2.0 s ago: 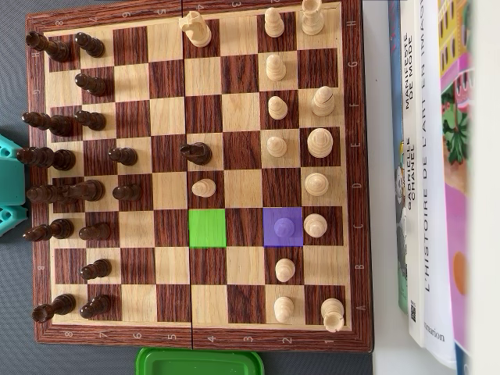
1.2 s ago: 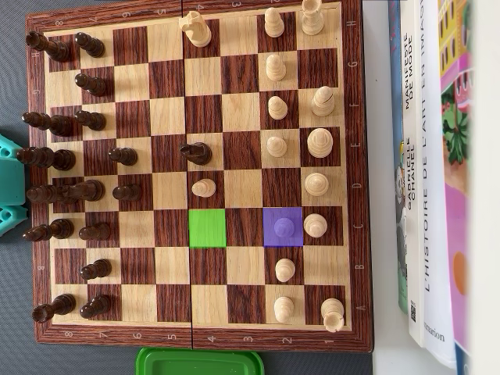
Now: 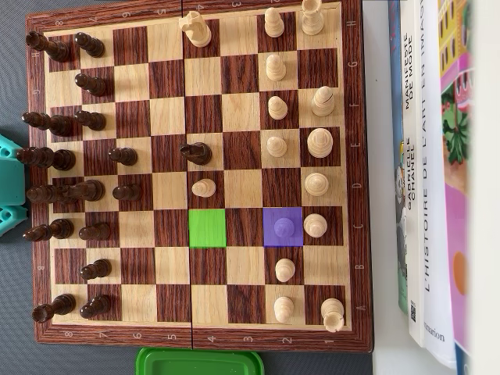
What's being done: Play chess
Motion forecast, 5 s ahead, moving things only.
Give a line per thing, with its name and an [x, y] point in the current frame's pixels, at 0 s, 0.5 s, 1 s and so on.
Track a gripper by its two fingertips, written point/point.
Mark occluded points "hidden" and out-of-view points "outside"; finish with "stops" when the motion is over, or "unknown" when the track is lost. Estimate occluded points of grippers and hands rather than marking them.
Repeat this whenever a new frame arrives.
gripper: outside outside outside outside outside [66, 166]/[61, 214] [183, 217]/[185, 252] [234, 220]/[235, 249] [260, 218]/[259, 243] [278, 218]/[277, 242] [290, 219]/[290, 242]

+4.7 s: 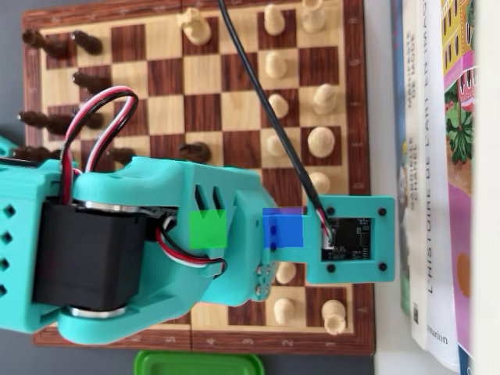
gripper: [277, 218]/[276, 240] [290, 219]/[289, 241] [288, 217]/[287, 239] [288, 217]/[287, 237] [287, 218]/[287, 224] [289, 218]/[289, 225] [250, 208]/[250, 215] [205, 202]/[204, 208] [196, 211]/[195, 217] [200, 221]/[199, 227] [203, 220]/[202, 226]

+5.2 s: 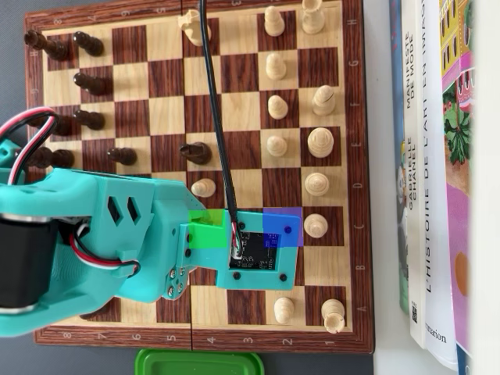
gripper: [203, 220]/[202, 226] [203, 219]/[201, 234] [204, 219]/[201, 245] [204, 214]/[201, 245] [146, 216]/[142, 254] [85, 209]/[81, 242] [97, 190]/[95, 228] [89, 150]/[89, 190] [66, 138]/[67, 182] outside outside

